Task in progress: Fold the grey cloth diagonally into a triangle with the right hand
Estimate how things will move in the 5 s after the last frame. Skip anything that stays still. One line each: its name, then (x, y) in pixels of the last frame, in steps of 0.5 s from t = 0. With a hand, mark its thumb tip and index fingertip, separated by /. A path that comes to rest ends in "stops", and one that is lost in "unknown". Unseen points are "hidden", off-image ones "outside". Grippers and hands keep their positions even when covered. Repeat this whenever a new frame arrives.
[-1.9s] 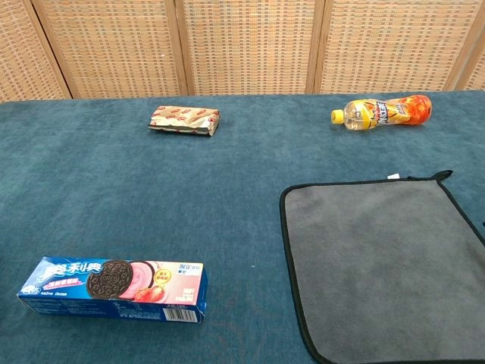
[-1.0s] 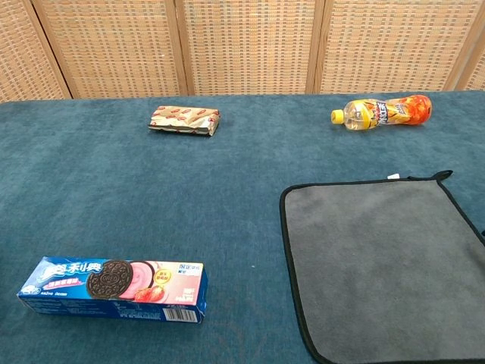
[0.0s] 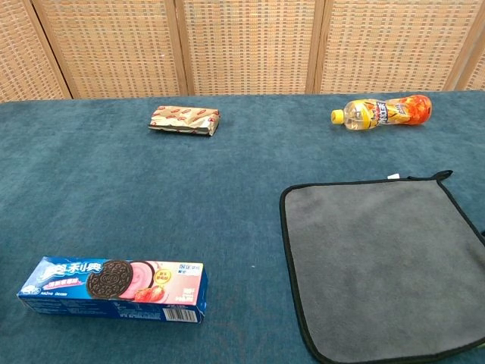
grey cloth with green underside: (391, 269) (386, 269) (376, 263) (366, 255) (361, 250) (358, 246) (355, 243) stops
right robot hand: outside (483, 276)/(483, 262) (440, 235)/(442, 224) (393, 209)/(396, 200) (366, 194)/(368, 186) (354, 187)/(356, 179) (346, 186)/(348, 179) (338, 190)/(341, 182) stops

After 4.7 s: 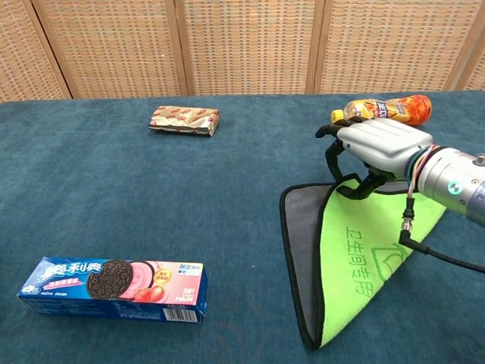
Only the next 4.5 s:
grey cloth with green underside: (352, 242) (352, 242) (350, 242) (347, 240) (346, 240) stops
right robot hand: (337, 189)/(340, 182) (336, 188)/(339, 182) (327, 190)/(330, 184) (319, 187)/(322, 180) (311, 187)/(314, 180) (306, 187)/(309, 180) (302, 187)/(305, 180) (304, 189)/(299, 177) (316, 190)/(293, 154) (403, 186)/(368, 123)

